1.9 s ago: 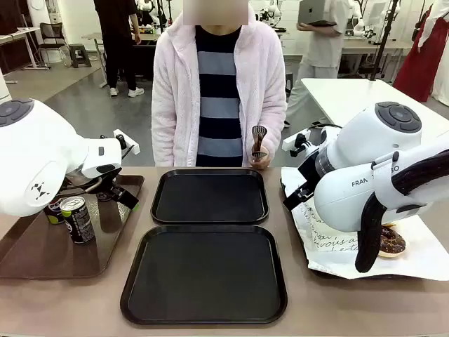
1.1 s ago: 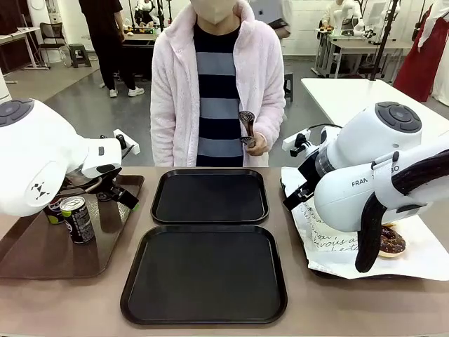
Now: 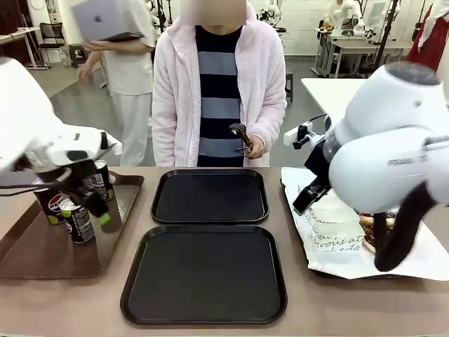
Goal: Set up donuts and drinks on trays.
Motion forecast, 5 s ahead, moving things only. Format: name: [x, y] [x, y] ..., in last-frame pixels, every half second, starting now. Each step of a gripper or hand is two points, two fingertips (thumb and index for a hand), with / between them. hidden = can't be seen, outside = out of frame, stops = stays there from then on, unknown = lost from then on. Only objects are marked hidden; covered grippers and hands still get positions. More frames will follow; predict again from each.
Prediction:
yellow glazed donut: hidden [356, 190] [356, 190] [356, 190] [356, 190] [356, 190] [356, 190] [356, 190] [355, 188] [355, 186] [352, 168]
metal tongs: [243, 140] [243, 140] [243, 140] [241, 142] [240, 142] [240, 143] [242, 144] [314, 147] [340, 155] [366, 162] [359, 157]
hand on the left: outside outside outside outside outside outside outside outside outside [191, 146]/[187, 150] [251, 162]/[254, 166]
hand on the right: [249, 142]/[245, 154] [250, 142]/[246, 154] [249, 142]/[246, 154] [248, 142]/[244, 155] [248, 143]/[244, 156] [248, 143]/[243, 157] [250, 144]/[244, 158] [310, 140]/[319, 153] [336, 146]/[347, 157] [362, 151]/[375, 161] [353, 149]/[366, 155]
robot's left gripper: [107, 220]/[85, 203] [57, 215]/[35, 195] [60, 220]/[39, 202] [35, 180]/[27, 194] outside outside outside outside outside [6, 181]/outside [60, 213]/[24, 210]
robot's right gripper: [319, 192]/[295, 210] [366, 188]/[340, 212] [363, 194]/[337, 216] [398, 194]/[375, 182] outside/[444, 182] outside outside stops

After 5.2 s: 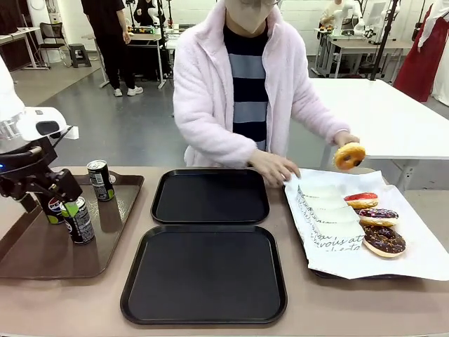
black Pepsi can: [78, 220] [78, 220] [78, 220] [78, 220] [78, 220] [72, 223] [68, 221] [64, 212] [51, 195] [51, 196] [85, 223]
yellow glazed donut: [349, 156] [315, 131] [245, 134] [219, 159] [234, 217] [250, 269] [251, 278] stops
white paper holder with script: [320, 197] [285, 166] [219, 163] [216, 175] [233, 228] [249, 278] [250, 285] stops
metal tongs: [348, 151] [319, 135] [266, 136] [253, 139] [269, 140] [275, 142] [262, 143] [245, 144] [259, 146] [330, 159] [362, 170]
hand on the left: [292, 173]/[300, 176] [271, 159]/[272, 173] [206, 148]/[206, 161] [200, 161]/[202, 174] [215, 211]/[216, 227] [220, 226]/[219, 241] [200, 184]/[199, 192] [180, 145]/[180, 151] [186, 145]/[186, 152] [194, 146]/[195, 152] [200, 147]/[201, 153]
hand on the right: [340, 145]/[353, 151] [319, 135]/[325, 144] [277, 132]/[277, 143] [264, 138]/[263, 149] [271, 141]/[271, 153] [274, 142]/[274, 154] [260, 143]/[259, 155] [244, 144]/[242, 156] [257, 144]/[258, 156] [319, 148]/[330, 159] [351, 159]/[365, 164]
robot's left gripper: [73, 212]/[35, 209] [79, 209]/[41, 207] [80, 206]/[42, 205] [86, 206]/[49, 203] [90, 211]/[54, 210] [77, 216]/[67, 216] [80, 219]/[57, 220] [82, 205]/[57, 206] [66, 186]/[39, 186] [66, 187]/[39, 187] [99, 216]/[72, 214]

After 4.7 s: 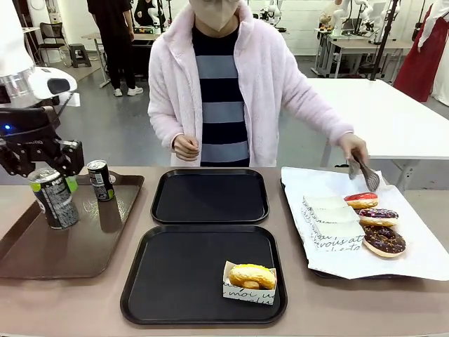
black Pepsi can: [54, 198] [106, 239] [149, 269] [163, 268] [168, 265] stops
red glazed donut: [361, 201] [359, 194] [347, 167] [334, 142] [328, 139] [268, 141] [221, 154] [217, 159] [229, 196] [241, 233] [241, 233]
white paper holder with script: [326, 209] [326, 209] [326, 209] [326, 209] [306, 183] [232, 171] [213, 169] [217, 168] [231, 205] [243, 243] [243, 243]
metal tongs: [362, 169] [362, 171] [344, 159] [325, 146] [319, 144] [277, 146] [244, 150] [246, 145] [267, 140] [282, 137] [267, 138]
hand on the left: [197, 146]/[198, 152] [202, 147]/[203, 153] [222, 153]/[224, 160] [286, 182]/[294, 186] [286, 176]/[289, 187] [216, 155]/[216, 168] [198, 156]/[200, 167] [202, 156]/[204, 169] [214, 191]/[216, 207] [222, 221]/[223, 238] [208, 191]/[208, 204]
hand on the right: [349, 157]/[364, 164] [352, 159]/[366, 165] [336, 153]/[349, 158] [316, 144]/[323, 150] [309, 143]/[316, 151] [283, 143]/[284, 154] [263, 147]/[261, 155] [263, 146]/[263, 156] [272, 145]/[270, 156] [276, 144]/[272, 155] [263, 145]/[259, 156]
robot's left gripper: [70, 189]/[43, 189] [125, 235]/[98, 232] [165, 262]/[141, 258] [178, 262]/[156, 257] [185, 258]/[159, 251] [194, 255]/[158, 246] [188, 234]/[147, 223] [178, 230]/[136, 218] [179, 232]/[137, 219] [128, 191]/[86, 188] [87, 174]/[43, 175]

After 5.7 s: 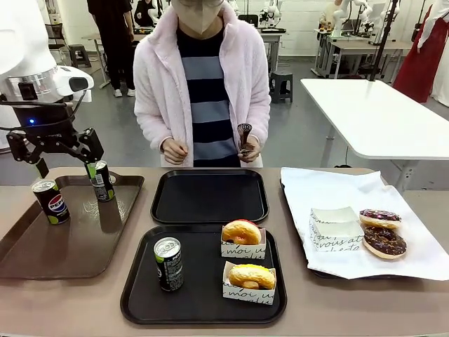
dark glazed donut with pale sprinkles: [380, 218] [380, 218] [380, 218] [380, 219] [378, 220] [368, 200] [335, 169] [321, 155] [318, 152] [286, 145] [246, 136]
white paper holder with script: [335, 221] [335, 221] [335, 221] [335, 221] [335, 221] [335, 221] [335, 221] [335, 221] [300, 194] [217, 166] [207, 160]
metal tongs: [245, 140] [242, 142] [289, 149] [375, 174] [383, 189] [372, 180] [331, 160] [314, 152] [312, 150] [288, 145] [260, 141]
hand on the left: [187, 150]/[186, 155] [184, 149]/[182, 154] [191, 149]/[189, 155] [199, 150]/[198, 156] [201, 149]/[199, 155] [204, 150]/[202, 155] [236, 163]/[236, 169] [308, 202]/[315, 211] [286, 180]/[286, 196] [203, 152]/[205, 166] [194, 144]/[195, 157]
hand on the right: [243, 146]/[240, 157] [241, 147]/[239, 158] [287, 150]/[292, 162] [365, 164]/[382, 170] [374, 176]/[392, 181] [365, 172]/[381, 175] [324, 157]/[336, 159] [305, 147]/[312, 154] [304, 145]/[311, 152] [284, 142]/[288, 151] [268, 139]/[267, 148]
robot's left gripper: [90, 176]/[46, 176] [60, 160]/[22, 159] [51, 161]/[15, 159] [45, 170]/[10, 168] [47, 168]/[13, 165] [54, 167]/[23, 166] [54, 181]/[22, 180] [58, 189]/[26, 188] [62, 196]/[30, 195] [58, 203]/[37, 203] [55, 203]/[42, 202]

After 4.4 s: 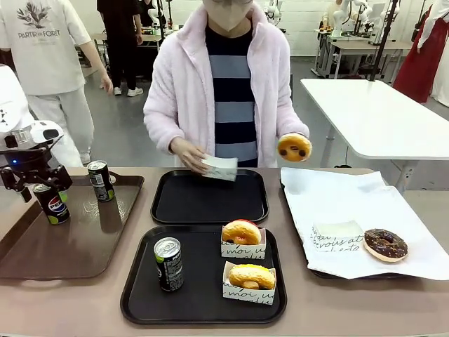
black Pepsi can: [51, 202] [48, 203] [50, 200] [46, 189] [42, 177] [45, 175] [90, 186] [124, 195] [136, 199] [144, 195] [161, 188]
dark glazed donut with pale sprinkles: [294, 147] [255, 136] [209, 138] [208, 142] [207, 146] [208, 151] [227, 179] [238, 194] [241, 199] stops
white paper holder with script: [220, 167] [207, 159] [207, 161] [208, 159] [208, 157] [210, 160] [229, 188] [239, 202] [242, 206] stops
metal tongs: [293, 145] [267, 142] [234, 136] [241, 132] [249, 129] [268, 131] [277, 132] [278, 132] [273, 132] [264, 132] [259, 133]
hand on the left: [206, 154]/[208, 168] [194, 144]/[195, 157] [194, 144]/[194, 157] [194, 143]/[195, 155] [194, 141]/[196, 153] [195, 146]/[197, 158] [213, 174]/[216, 187] [223, 187]/[225, 201] [207, 164]/[207, 173] [191, 143]/[191, 149] [189, 139]/[189, 145]
hand on the right: [287, 142]/[293, 152] [272, 141]/[271, 150] [252, 133]/[250, 140] [253, 135]/[250, 144] [255, 137]/[250, 147] [264, 140]/[259, 150] [269, 140]/[264, 150] [269, 140]/[265, 150] [264, 140]/[260, 150] [256, 140]/[252, 149] [252, 140]/[248, 149]
robot's left gripper: [60, 202]/[34, 202] [58, 202]/[37, 202] [59, 198]/[39, 198] [54, 177]/[31, 177] [51, 172]/[28, 173] [53, 174]/[29, 174] [100, 183]/[78, 182] [141, 198]/[121, 197] [146, 199]/[125, 198] [146, 200]/[126, 199] [175, 185]/[156, 183]

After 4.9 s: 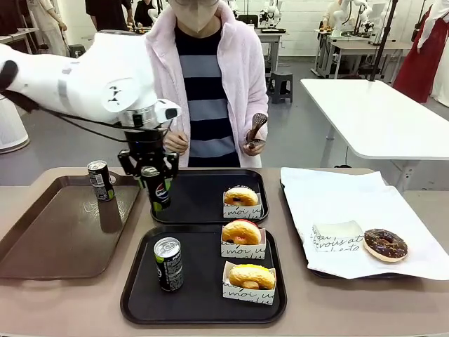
black Pepsi can: [156, 189] [181, 187] [161, 182] [141, 171] [142, 176] [150, 179] [163, 181] [176, 185] [177, 191] stops
chocolate donut with colorful sprinkles: [385, 245] [385, 245] [385, 245] [385, 245] [385, 245] [385, 245] [386, 245] [387, 250] [350, 199] [243, 114] [220, 132]
white paper holder with script: [338, 237] [338, 237] [338, 237] [338, 237] [336, 235] [255, 177] [208, 138] [210, 134] [214, 141] [222, 146] [220, 143]
metal tongs: [256, 132] [273, 138] [313, 150] [319, 156] [316, 154] [337, 170] [358, 190] [369, 206] [343, 182] [265, 117] [254, 126]
hand on the left: [187, 139]/[187, 145] [197, 138]/[197, 144] [211, 138]/[211, 144] [294, 171]/[291, 183] [330, 225]/[331, 241] [244, 168]/[247, 181] [194, 131]/[199, 141] [196, 131]/[201, 138] [199, 138]/[205, 145] [208, 141]/[213, 148] [205, 133]/[210, 143]
hand on the right: [249, 140]/[245, 149] [264, 140]/[262, 151] [297, 143]/[304, 155] [300, 145]/[309, 161] [296, 143]/[303, 157] [316, 155]/[328, 169] [337, 173]/[353, 182] [350, 190]/[365, 196] [332, 170]/[345, 178] [288, 126]/[287, 133] [272, 124]/[271, 131]
robot's left gripper: [168, 187]/[148, 186] [196, 186]/[177, 184] [171, 184]/[151, 180] [151, 173]/[131, 168] [153, 177]/[132, 173] [153, 178]/[133, 173] [174, 182]/[154, 179] [185, 186]/[167, 185] [186, 191]/[169, 189] [190, 191]/[166, 187] [189, 180]/[161, 175]

